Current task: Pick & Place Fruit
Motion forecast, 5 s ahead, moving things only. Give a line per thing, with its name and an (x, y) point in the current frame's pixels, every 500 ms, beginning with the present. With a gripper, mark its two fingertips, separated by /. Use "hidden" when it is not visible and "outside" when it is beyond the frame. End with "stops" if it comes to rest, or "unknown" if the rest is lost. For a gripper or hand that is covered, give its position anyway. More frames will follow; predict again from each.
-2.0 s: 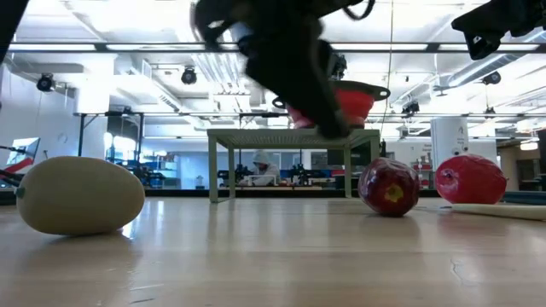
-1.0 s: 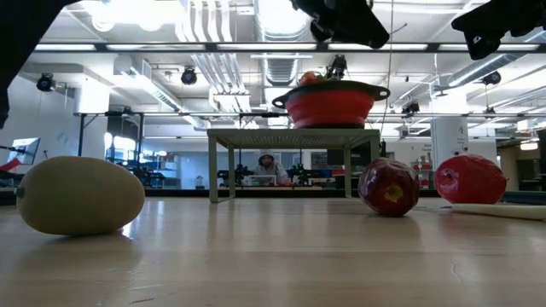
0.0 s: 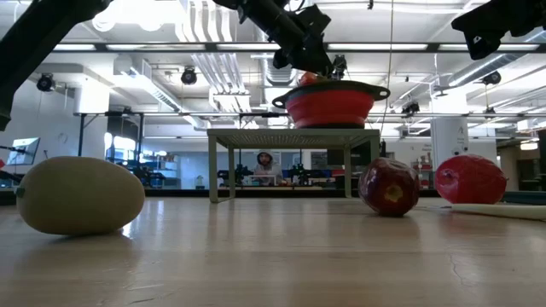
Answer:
robot's left gripper: (323, 73)/(329, 71) (310, 73)/(317, 70) (249, 63)/(251, 56) (208, 67)/(203, 60) (162, 94)/(152, 88) (114, 157)/(97, 154) (113, 166)/(95, 163) (129, 152)/(111, 147) stops
robot's right gripper: (453, 27)/(452, 27) (453, 27)/(453, 27) (453, 27)/(452, 27) (453, 27)/(452, 27) (453, 27)/(452, 27) (453, 27)/(452, 27) (453, 27)/(452, 27) (453, 27)/(452, 27) outside (438, 54)/(438, 54) (462, 98)/(456, 103)

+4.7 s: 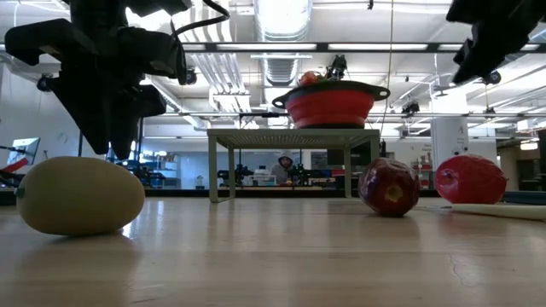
bright red wrinkled fruit: (470, 181) (470, 181) (470, 181) (470, 181) (470, 181) (470, 181) (472, 180) (468, 180) (463, 166) (453, 127) (411, 24)
robot's right gripper: (454, 80)/(453, 81) (458, 105)/(452, 110) (466, 107)/(455, 114) (457, 114)/(460, 123) (458, 128)/(458, 137) (468, 155)/(458, 156) (478, 179)/(464, 175) (482, 191)/(466, 184) (473, 190)/(461, 185) (464, 136)/(453, 146) (417, 22)/(406, 48)

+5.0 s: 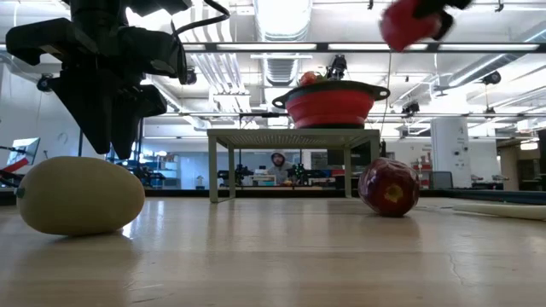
bright red wrinkled fruit: (411, 24) (354, 47) (346, 78) (344, 80) hidden hidden hidden hidden hidden hidden hidden
robot's right gripper: (417, 22)/(406, 48) (352, 46)/(357, 57) (342, 84)/(350, 89) (338, 86)/(347, 91) (338, 86)/(348, 92) (338, 84)/(344, 95) (341, 69)/(348, 75) (352, 9)/(349, 28) (345, 4)/(336, 28) (346, 48)/(324, 44) (381, 89)/(342, 83)

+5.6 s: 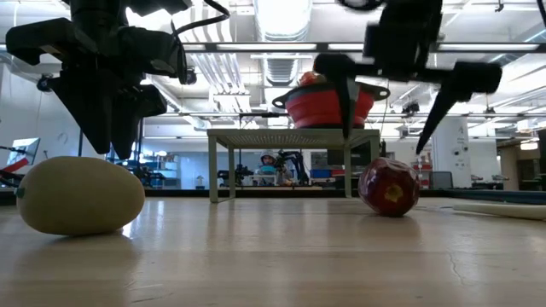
dark red apple: (389, 187) (387, 187) (387, 187) (378, 160) (361, 115) (350, 80) (347, 62) (344, 44) (349, 62) (355, 78) (358, 79)
robot's right gripper: (415, 150)/(349, 135) (419, 182)/(350, 168) (411, 203)/(346, 186) (408, 206)/(364, 195) (382, 176)/(340, 164) (362, 69)/(331, 63) (351, 29)/(351, 33) (344, 57)/(349, 63) (347, 70)/(351, 75) (361, 79)/(365, 82) (364, 65)/(367, 69)

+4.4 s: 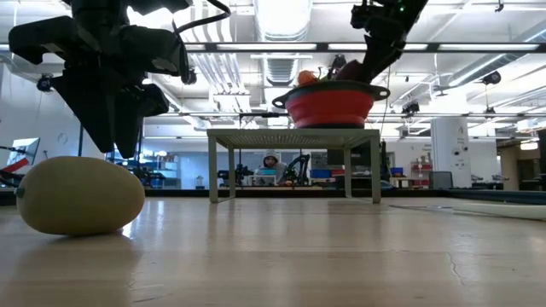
pale yellow oval fruit: (80, 196) (80, 196) (80, 196) (80, 196) (80, 196) (80, 196) (80, 196) (80, 196) (80, 196) (88, 197) (102, 196)
robot's left gripper: (131, 151)/(113, 146) (131, 151)/(113, 146) (131, 151)/(113, 146) (131, 151)/(113, 146) (136, 150)/(117, 145) (153, 122)/(145, 112) (165, 52)/(162, 21) (78, 83)/(39, 26) (73, 127)/(60, 123) (79, 156)/(80, 162) (85, 209)/(91, 222)
robot's right gripper: (360, 79)/(365, 82) (364, 71)/(367, 74) (365, 30)/(362, 46) (382, 9)/(370, 23) (384, 6)/(373, 17) (384, 8)/(375, 17) (384, 12)/(377, 17) (389, 17)/(384, 21) (387, 19)/(385, 20) (388, 22)/(383, 26) (388, 26)/(382, 30)

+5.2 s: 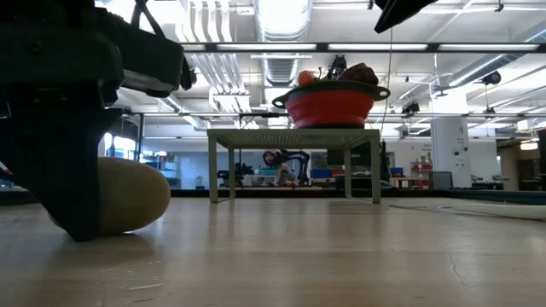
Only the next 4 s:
pale yellow oval fruit: (108, 196) (184, 158) (260, 119) (289, 93) (307, 70) (324, 47) (330, 37) (332, 31) (335, 29)
robot's left gripper: (90, 214)/(92, 225) (124, 177)/(126, 181) (251, 147)/(260, 129) (297, 122)/(307, 101) (304, 113)/(314, 94) (319, 86)/(329, 54) (328, 58)/(342, 49) (323, 49)/(337, 49) (326, 51)/(341, 50)
robot's right gripper: (386, 26)/(380, 31) (398, 34)/(393, 36) (401, 54)/(400, 54) (396, 52)/(396, 52) (405, 53)/(387, 51) (404, 29)/(373, 28) (394, 19)/(358, 26) (355, 12)/(334, 18) (345, 15)/(331, 19)

